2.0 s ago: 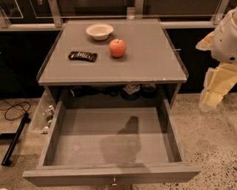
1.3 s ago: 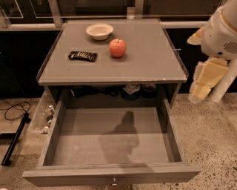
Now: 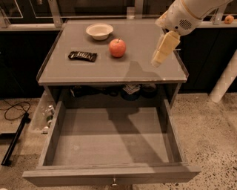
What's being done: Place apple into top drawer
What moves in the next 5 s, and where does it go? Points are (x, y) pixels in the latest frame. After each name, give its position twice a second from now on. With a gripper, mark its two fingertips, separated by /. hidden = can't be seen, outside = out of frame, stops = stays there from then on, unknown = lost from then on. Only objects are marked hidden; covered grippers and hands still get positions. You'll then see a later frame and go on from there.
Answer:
robot gripper with yellow fingers: (155, 65)/(156, 23) (151, 64)/(153, 23) (140, 60)/(146, 23) (134, 59)/(143, 26) (130, 58)/(142, 30) (127, 58)/(139, 29) (119, 59)/(131, 29) (115, 57)/(127, 29) (113, 58)/(124, 31) (113, 59)/(124, 34) (113, 57)/(122, 37)

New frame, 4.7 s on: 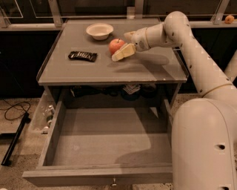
red apple: (117, 48) (117, 48) (117, 49) (117, 49) (116, 48) (120, 45) (127, 47) (136, 56) (143, 69) (148, 81) (145, 95)
robot gripper with yellow fingers: (113, 59)/(124, 35) (113, 56)/(121, 38) (112, 53)/(117, 41) (113, 53)/(117, 41) (112, 53)/(117, 40) (115, 50)/(120, 36) (122, 54)/(127, 37) (131, 64)/(137, 45) (138, 78)/(144, 57) (143, 90)/(149, 69) (140, 104)/(146, 84)

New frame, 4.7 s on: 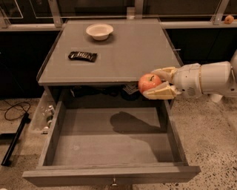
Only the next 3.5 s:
red apple: (150, 85) (142, 100) (135, 116) (128, 127) (124, 128) stops
robot gripper with yellow fingers: (144, 95)/(151, 73) (137, 109)/(143, 89) (131, 124)/(135, 105) (124, 135)/(128, 116) (120, 137)/(125, 118) stops

